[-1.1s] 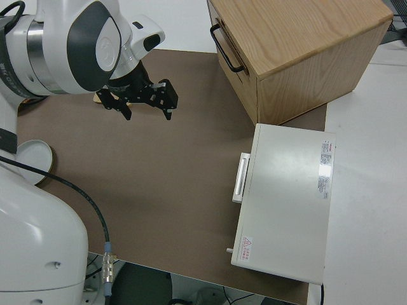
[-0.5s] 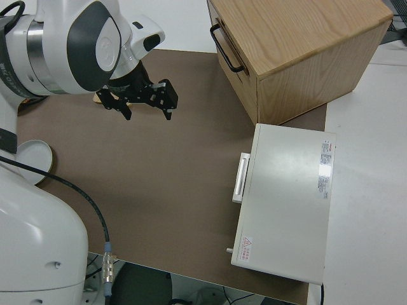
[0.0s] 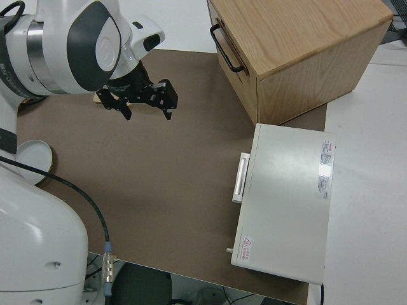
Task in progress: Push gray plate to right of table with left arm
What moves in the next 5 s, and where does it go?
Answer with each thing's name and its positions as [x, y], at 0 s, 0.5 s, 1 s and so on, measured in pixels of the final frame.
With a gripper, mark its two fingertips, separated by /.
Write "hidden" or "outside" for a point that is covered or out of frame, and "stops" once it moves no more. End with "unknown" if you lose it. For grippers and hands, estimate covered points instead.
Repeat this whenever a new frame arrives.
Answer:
gray plate: [30, 163] [30, 163] [30, 163] [30, 163] [30, 163] [28, 163] [28, 162] [34, 163] [51, 166] [67, 169] [82, 172]
left gripper: outside outside [6, 147]/[6, 163] [12, 156]/[11, 170] [16, 159]/[14, 169] [13, 159]/[12, 165] [10, 159]/[10, 163] [15, 160]/[15, 164] [31, 163]/[30, 166] [47, 165]/[46, 169] [60, 169]/[60, 173]

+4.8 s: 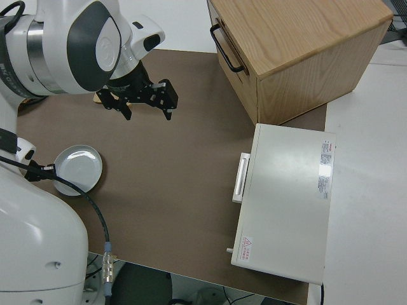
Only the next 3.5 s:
gray plate: [78, 170] [89, 176] [101, 181] [104, 182] stops
left gripper: [56, 167]/[55, 171] [67, 173]/[67, 177] [79, 178]/[78, 183] [79, 174]/[78, 179] [78, 168]/[77, 174] [70, 159]/[69, 165] [39, 138]/[37, 144] outside

